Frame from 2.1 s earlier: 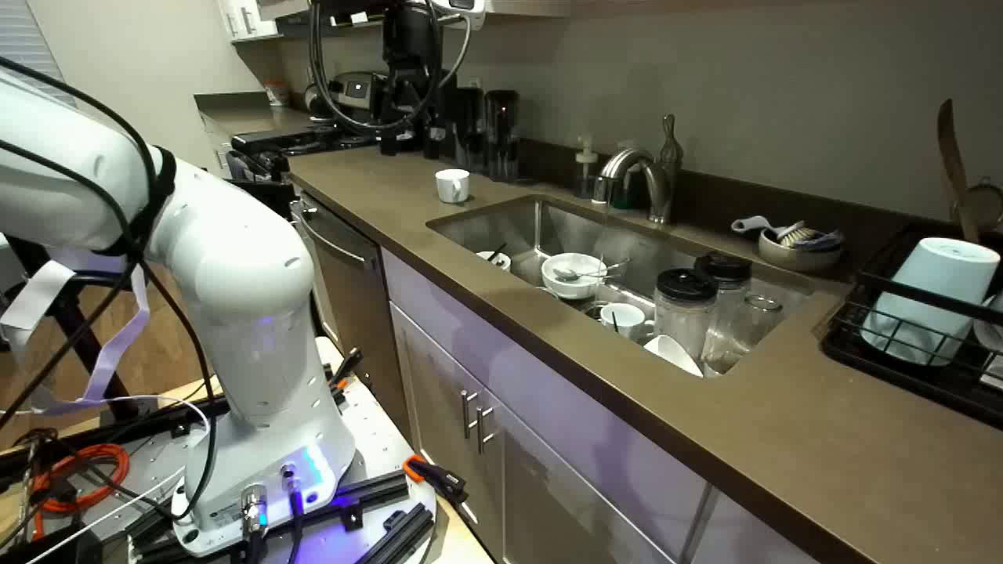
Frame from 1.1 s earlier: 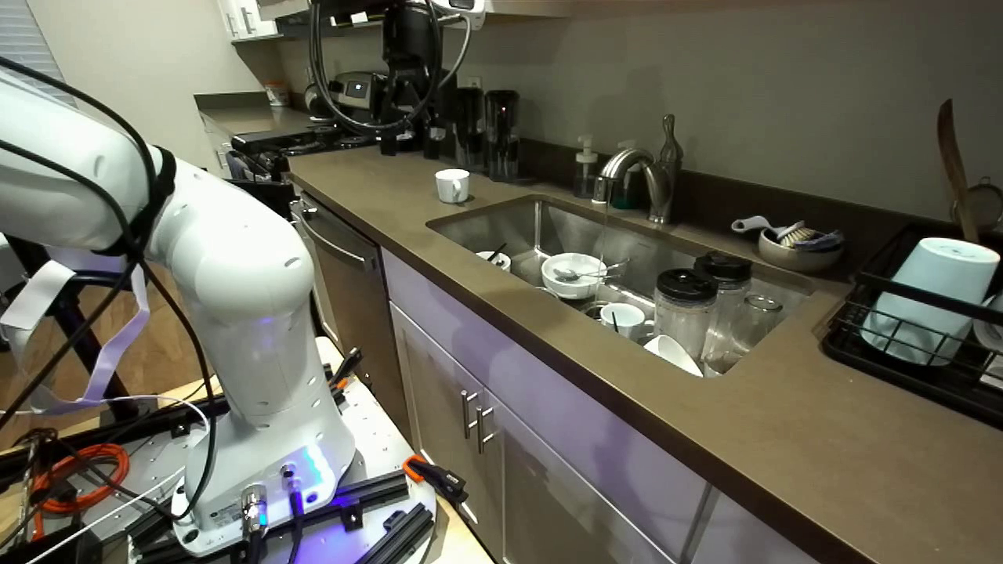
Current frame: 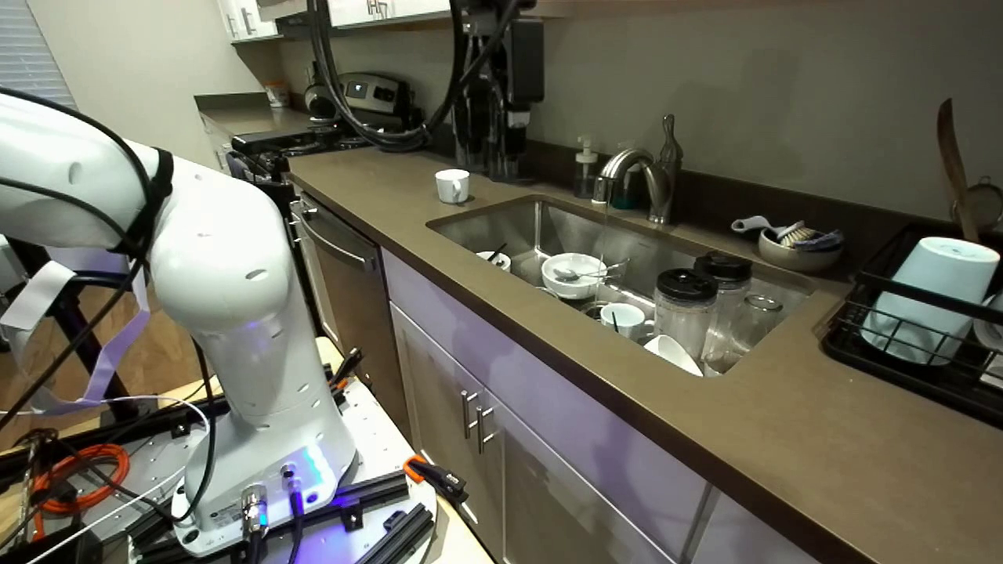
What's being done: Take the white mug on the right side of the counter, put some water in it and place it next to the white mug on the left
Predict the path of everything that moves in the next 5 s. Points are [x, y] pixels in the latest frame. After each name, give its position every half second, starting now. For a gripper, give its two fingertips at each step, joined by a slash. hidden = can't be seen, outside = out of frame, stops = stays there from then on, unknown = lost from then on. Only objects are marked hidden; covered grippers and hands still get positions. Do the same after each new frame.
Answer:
gripper: [511, 154]/[482, 139] [603, 175]/[568, 159] [682, 221]/[641, 194] [703, 232]/[660, 202] [804, 256]/[745, 221] [873, 320]/[803, 270] [972, 398]/[866, 329] [981, 399]/[872, 330] [981, 399]/[872, 330] [989, 419]/[875, 343] outside/[905, 407]

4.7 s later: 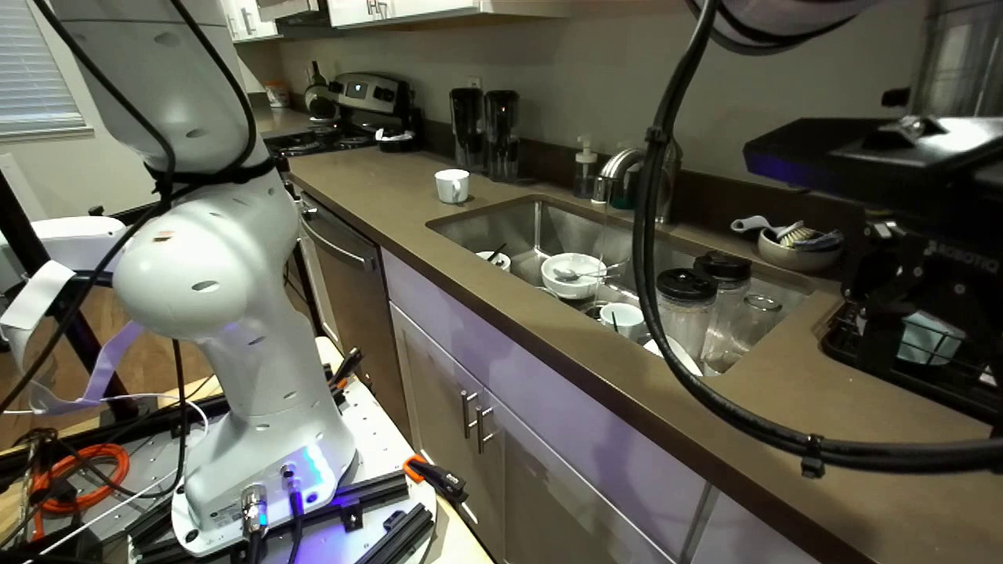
gripper: outside/[881, 374] outside/[944, 415] outside/[985, 385] outside/[959, 396] outside/[984, 419] outside/[999, 424] outside/[994, 425] outside outside outside outside

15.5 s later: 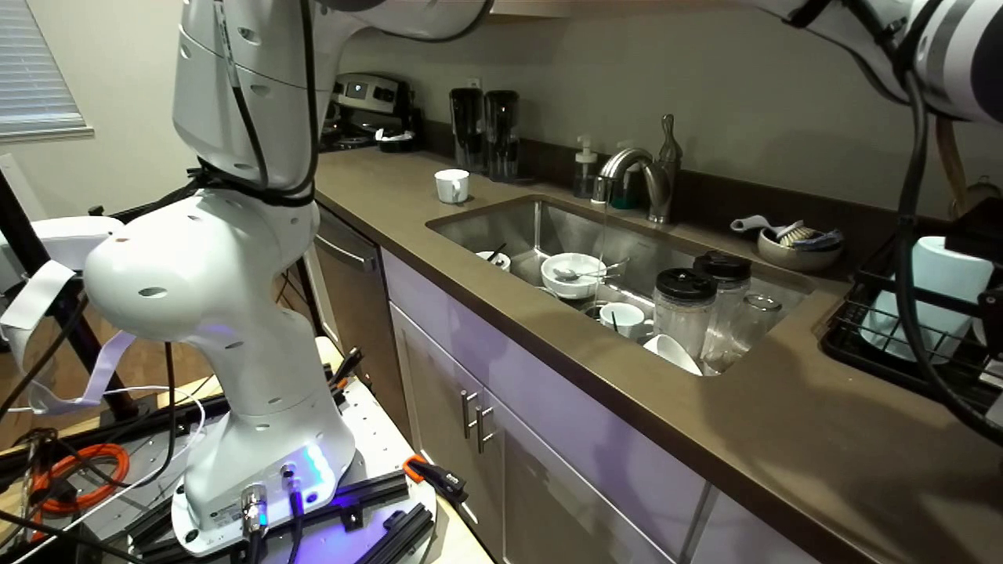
large white mug: [997, 410] [952, 389] [907, 368] [866, 348] [831, 326] [806, 305] [781, 283] [772, 278] [764, 280] [744, 273] [749, 269]
gripper: outside outside/[1001, 409] [913, 379]/[902, 374] [853, 357]/[844, 353] [820, 334]/[812, 330] [793, 309]/[785, 306] [769, 288]/[762, 286] [758, 281]/[751, 279] [757, 283]/[750, 281] [730, 277]/[724, 275] [732, 269]/[726, 268]

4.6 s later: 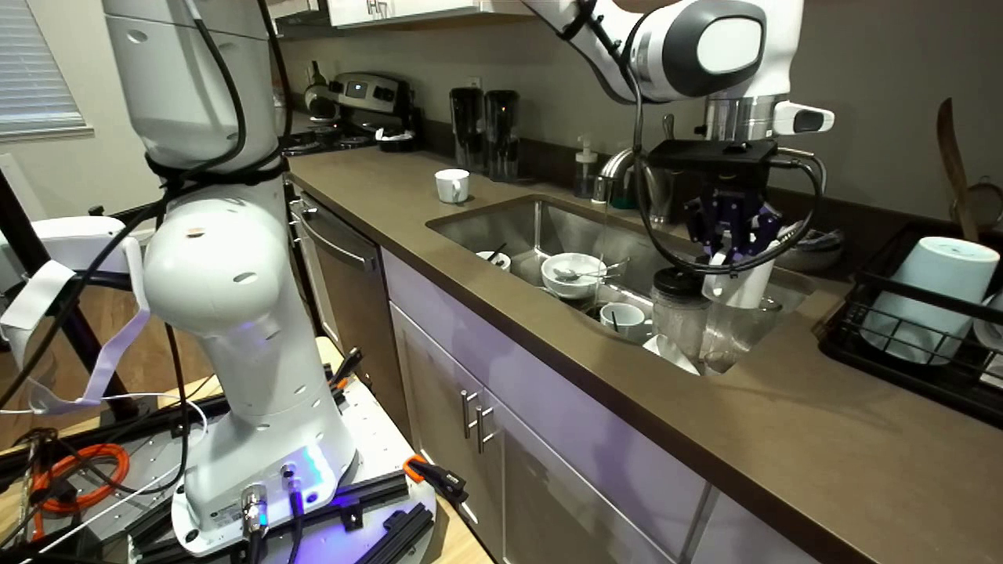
large white mug: [740, 271] [751, 268] [758, 260] [758, 258] [758, 258] [754, 260] [749, 262] [744, 263] [742, 263] [736, 247] [700, 226]
gripper: [727, 274]/[721, 272] [736, 270]/[730, 269] [743, 262]/[737, 261] [743, 261]/[737, 260] [743, 261]/[737, 260] [743, 261]/[737, 260] [743, 262]/[737, 261] [729, 266]/[723, 265] [727, 267]/[721, 266] [727, 249]/[721, 248] [684, 225]/[678, 225]

